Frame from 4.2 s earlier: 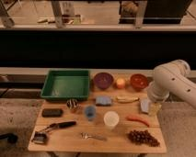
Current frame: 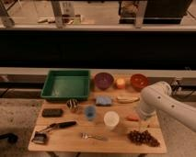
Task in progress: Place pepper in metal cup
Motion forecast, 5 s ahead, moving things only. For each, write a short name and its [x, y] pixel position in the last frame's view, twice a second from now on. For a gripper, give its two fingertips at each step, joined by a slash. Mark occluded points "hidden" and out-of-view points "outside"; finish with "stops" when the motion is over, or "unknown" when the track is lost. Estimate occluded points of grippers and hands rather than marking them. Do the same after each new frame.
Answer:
robot's right gripper: [141, 129]/[133, 108] [138, 128]/[130, 108] [138, 126]/[130, 105] [144, 123]/[137, 102] [147, 121]/[141, 100] [147, 121]/[141, 101] [148, 122]/[143, 103] [147, 121]/[144, 107] [146, 124]/[142, 109] [146, 126]/[142, 111] [146, 127]/[142, 112]

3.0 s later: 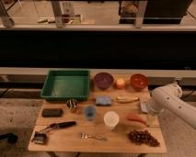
robot's right gripper: [148, 122]/[143, 103] [147, 121]/[144, 107] [146, 124]/[142, 109] [146, 126]/[142, 111] [146, 127]/[142, 112] [147, 127]/[143, 112] [145, 127]/[141, 111] [142, 126]/[137, 111] [138, 124]/[134, 109] stops

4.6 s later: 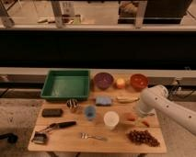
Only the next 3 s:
red chili pepper: [138, 120] [138, 120] [138, 120] [138, 119] [139, 118] [140, 112] [135, 110]
robot's right gripper: [137, 123]/[132, 109] [137, 124]/[132, 109] [136, 123]/[132, 111] [135, 120]/[132, 113] [135, 114]/[135, 113] [136, 109]/[135, 108] [131, 106]/[131, 105]

